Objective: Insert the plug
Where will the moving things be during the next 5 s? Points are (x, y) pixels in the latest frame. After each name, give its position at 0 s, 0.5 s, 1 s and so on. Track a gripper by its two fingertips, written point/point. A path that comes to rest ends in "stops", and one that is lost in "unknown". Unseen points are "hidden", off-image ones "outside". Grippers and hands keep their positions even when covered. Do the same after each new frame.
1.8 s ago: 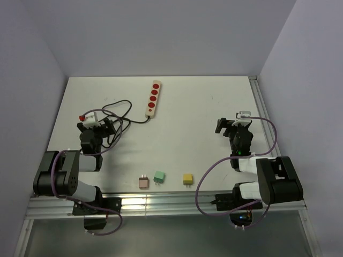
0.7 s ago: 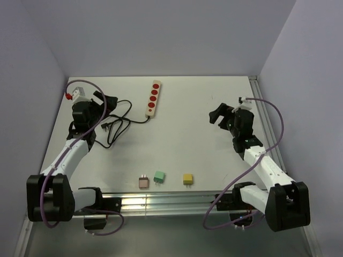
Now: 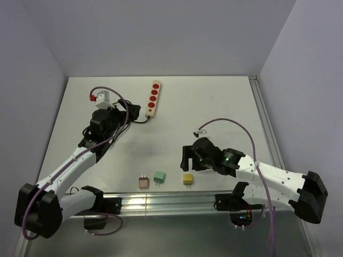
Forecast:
beige power strip with red sockets: (153, 99) (153, 99) (153, 99) (153, 99) (154, 99) (153, 100) (149, 109) (150, 124) (155, 133) stops
yellow plug: (188, 179) (188, 179) (188, 179) (188, 179) (188, 179) (188, 179) (188, 179) (188, 179) (188, 179) (185, 180) (181, 180)
robot's left gripper: (124, 111)/(138, 106) (126, 119)/(138, 114) (129, 119)/(141, 115) (140, 106)/(156, 103) (144, 106)/(158, 105) (146, 108)/(154, 108) (141, 119)/(149, 118) (146, 140)/(154, 139) (145, 148)/(157, 147) (139, 148)/(154, 147) (143, 144)/(156, 144)
robot's right gripper: (181, 165)/(197, 163) (180, 179)/(194, 177) (180, 179)/(192, 177) (177, 176)/(193, 174) (179, 174)/(195, 172) (180, 174)/(195, 172) (181, 175)/(196, 173) (180, 176)/(195, 174) (178, 177)/(192, 175) (179, 180)/(191, 177) (180, 178)/(185, 177)

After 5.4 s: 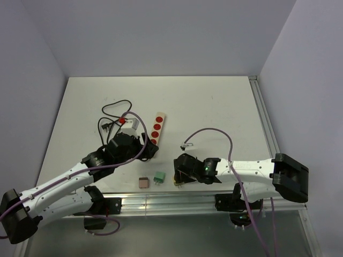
yellow plug: (178, 180) (177, 182) (177, 182) hidden hidden (177, 167) (177, 158) (177, 149) (177, 145) (176, 143) (173, 143)
robot's left gripper: (145, 146)/(157, 147) (144, 146)/(157, 147) (144, 148)/(156, 149) (144, 148)/(156, 149) (153, 150)/(161, 152) (167, 157)/(173, 160) (163, 152)/(171, 159) (165, 148)/(177, 159) (167, 142)/(181, 152) (171, 142)/(181, 147) (174, 142)/(177, 144)
robot's right gripper: (175, 178)/(186, 176) (175, 180)/(186, 177) (172, 182)/(184, 178) (174, 183)/(182, 180) (176, 176)/(183, 174) (175, 171)/(181, 167) (179, 158)/(186, 158) (175, 149)/(181, 152) (174, 145)/(179, 150) (173, 143)/(177, 149) (172, 142)/(177, 148)

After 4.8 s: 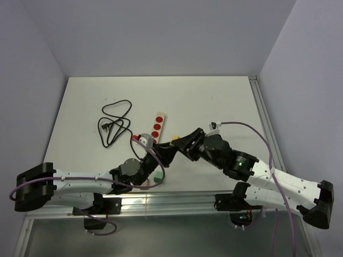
yellow plug: (175, 141) (168, 146) (167, 155) (168, 160) (169, 165) (169, 164) (169, 129) (165, 108) (163, 111) (165, 116) (168, 120)
robot's left gripper: (176, 143)/(178, 144) (159, 140)/(162, 142) (168, 162)/(169, 165) (169, 165)/(169, 169) (169, 167)/(168, 170) (169, 158)/(168, 167) (137, 136)/(150, 134) (138, 139)/(153, 137) (146, 139)/(154, 139) (151, 139)/(153, 139) (152, 141)/(153, 140)
robot's right gripper: (173, 142)/(177, 147) (177, 145)/(187, 148) (174, 161)/(179, 156) (173, 166)/(175, 162) (172, 170)/(172, 165) (169, 166)/(170, 163) (169, 126)/(173, 126) (164, 105)/(168, 107) (161, 109)/(165, 111) (163, 114)/(168, 115) (167, 118)/(171, 119)

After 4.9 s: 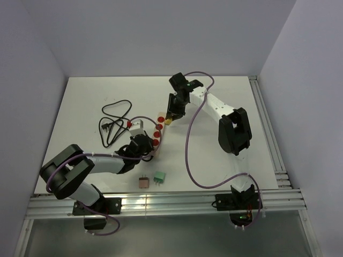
yellow plug: (169, 120) (166, 117) (161, 117) (161, 118) (161, 118) (160, 118) (161, 118) (159, 117) (160, 117) stops
robot's left gripper: (152, 140)/(152, 140) (155, 143)/(156, 143) (157, 145)/(157, 145) stops
robot's right gripper: (167, 119)/(171, 120) (163, 115)/(168, 116) (160, 116)/(164, 116) (161, 117)/(166, 117) (159, 117)/(164, 117) (158, 117)/(163, 117) (159, 117)/(163, 117) (157, 116)/(162, 115) (158, 115)/(163, 115) (158, 116)/(163, 115) (158, 118)/(163, 118)

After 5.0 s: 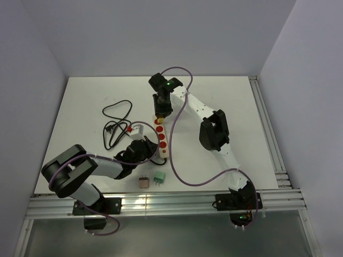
robot's left gripper: (158, 146)/(158, 146) (159, 146)/(159, 146) (147, 137)/(152, 136) (136, 113)/(138, 111) (151, 106)/(152, 105) (161, 112)/(161, 112) (158, 113)/(158, 113) (157, 113)/(158, 113) (157, 113)/(157, 113) (156, 114)/(157, 114) (159, 117)/(159, 117)

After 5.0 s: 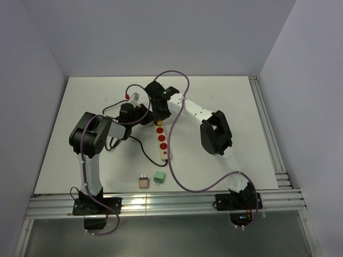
beige power strip with red sockets: (162, 138) (162, 138) (162, 138) (162, 138) (162, 138) (163, 140) (165, 144) (165, 145) stops
yellow plug: (160, 122) (160, 122) (160, 122) (160, 122) (160, 122) (160, 124) (161, 128) (160, 129) (160, 129) (161, 129) (161, 132)
robot's left gripper: (159, 117)/(159, 117) (157, 118)/(157, 118) (158, 113)/(158, 112) (157, 116)/(160, 114) (157, 116)/(159, 115) (157, 119)/(159, 118) (157, 123)/(159, 122) stops
robot's right gripper: (158, 123)/(163, 122) (158, 123)/(162, 122) (158, 123)/(162, 122) (158, 123)/(162, 122) (158, 122)/(162, 121) (159, 124)/(163, 124) (159, 129)/(164, 128) (159, 130)/(163, 129) (159, 131)/(163, 130) stops

